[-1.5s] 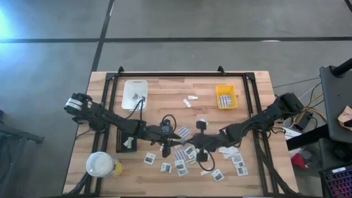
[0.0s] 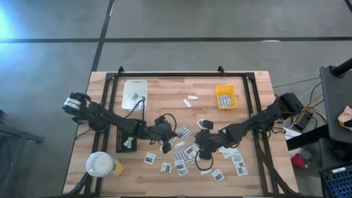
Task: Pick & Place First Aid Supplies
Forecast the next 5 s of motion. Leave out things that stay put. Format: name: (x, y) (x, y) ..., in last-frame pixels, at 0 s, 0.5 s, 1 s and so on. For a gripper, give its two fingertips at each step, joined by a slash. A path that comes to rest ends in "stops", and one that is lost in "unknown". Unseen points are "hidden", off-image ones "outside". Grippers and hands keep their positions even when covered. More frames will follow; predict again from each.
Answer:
white square wipe packet: (179, 134) hidden hidden hidden hidden hidden hidden (134, 101) stops
robot's left gripper: (178, 133)/(178, 133) (159, 110)/(159, 111) (146, 98)/(146, 98) (137, 97)/(137, 97) (135, 99)/(136, 99) (134, 98)/(136, 99) (144, 96)/(147, 98) (161, 108)/(163, 111) (173, 120)/(175, 124) (177, 125)/(178, 129) (181, 126)/(182, 130)
robot's right gripper: (195, 142)/(195, 137) (197, 141)/(198, 137) (197, 140)/(198, 137) (197, 141)/(198, 137) (197, 140)/(198, 137) (197, 140)/(198, 137) (202, 139)/(202, 136) (206, 137)/(206, 135) (201, 140)/(201, 136) (197, 144)/(196, 140) (194, 143)/(193, 139)

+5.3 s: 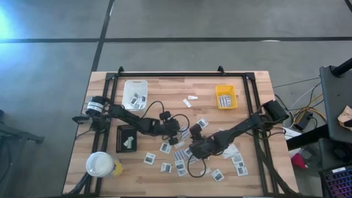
robot's left gripper: (178, 125)/(180, 128) (176, 126)/(178, 130) (175, 128)/(176, 131) (176, 131)/(178, 134) (177, 132)/(179, 135) (174, 135)/(176, 137) (174, 132)/(175, 134) (174, 132)/(175, 134) (174, 133)/(175, 135) (173, 134)/(175, 136) (177, 137)/(178, 138)
robot's right gripper: (192, 141)/(191, 138) (190, 138)/(189, 134) (188, 137)/(186, 134) (190, 136)/(189, 133) (190, 137)/(188, 134) (189, 136)/(187, 133) (189, 135)/(188, 133) (190, 135)/(188, 133) (189, 136)/(187, 133) stops

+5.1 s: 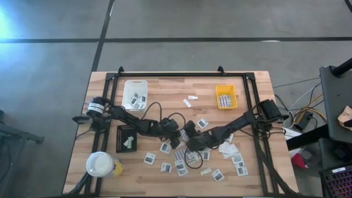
purple striped bandage pack: (185, 134) (184, 135) (188, 130) (200, 117) (213, 103) (220, 94) (222, 93) hidden hidden hidden hidden
robot's left gripper: (177, 136)/(178, 138) (177, 130)/(178, 132) (172, 121)/(173, 123) (172, 125)/(172, 128) stops
robot's right gripper: (187, 135)/(186, 133) (186, 135)/(186, 135) (188, 133)/(188, 133) (204, 117)/(204, 116) (218, 99)/(218, 99) (222, 94)/(222, 94) (224, 93)/(224, 93) (226, 93)/(226, 93) (226, 96)/(226, 96) (226, 97)/(226, 96) (225, 97)/(227, 93)

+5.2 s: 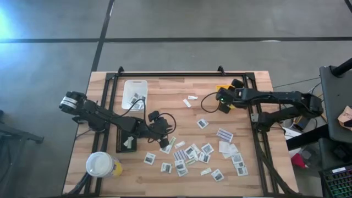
robot's left gripper: (171, 126)/(172, 129) (172, 128)/(172, 131) (169, 142)/(170, 145) (167, 150)/(167, 152) (165, 146)/(165, 152) (164, 149)/(164, 155) (164, 149)/(164, 155) (163, 146)/(164, 152) (164, 147)/(165, 152) (163, 150)/(164, 152) (163, 150)/(164, 152)
robot's right gripper: (225, 95)/(227, 91) (223, 99)/(225, 96) (217, 115)/(219, 112) (210, 124)/(211, 122) (208, 128)/(208, 126) (195, 135)/(195, 133) (184, 146)/(184, 145) (178, 148)/(178, 147) (177, 155)/(177, 154) (180, 161)/(179, 159) (178, 158)/(176, 155)

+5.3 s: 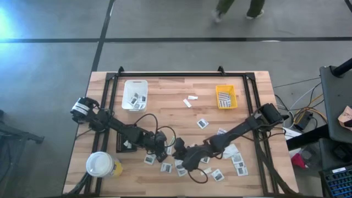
white square wipe packet: (167, 149) hidden hidden hidden hidden (169, 153) (173, 150) (183, 141) (187, 133) (182, 131) (182, 131)
robot's left gripper: (163, 150)/(164, 151) (162, 150)/(163, 151) (163, 151)/(164, 153) (163, 153)/(164, 154) (165, 154)/(166, 156) (167, 151)/(168, 153) (166, 143)/(167, 145) (167, 132)/(167, 134) (168, 129)/(168, 132) (169, 128)/(169, 131) (171, 127)/(171, 129)
robot's right gripper: (174, 158)/(172, 156) (177, 157)/(175, 155) (173, 155)/(172, 154) (172, 155)/(170, 154) (171, 155)/(171, 155) (172, 156)/(172, 156) (177, 152)/(177, 152) (188, 141)/(188, 141) (189, 138)/(189, 138) (184, 134)/(184, 134) (184, 132)/(184, 132)

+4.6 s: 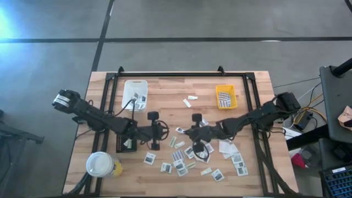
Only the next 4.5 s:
white square wipe packet: (181, 130) (182, 131) (182, 132) (180, 132) (179, 132) (178, 133) (176, 130) (168, 119) hidden hidden
robot's left gripper: (169, 128)/(169, 130) (171, 128)/(172, 130) (173, 125)/(173, 131) (175, 128)/(175, 135) (177, 129)/(176, 135) (176, 133)/(176, 133) (175, 134)/(175, 134) (163, 115)/(163, 115) (147, 97)/(147, 97) (142, 92)/(142, 92)
robot's right gripper: (184, 133)/(184, 133) (184, 132)/(184, 132) (185, 134)/(185, 134) (182, 135)/(182, 135) (181, 134)/(181, 134) (181, 134)/(181, 134) (181, 134)/(181, 133) (188, 130)/(188, 126) (194, 130)/(195, 127) (197, 134)/(197, 132)

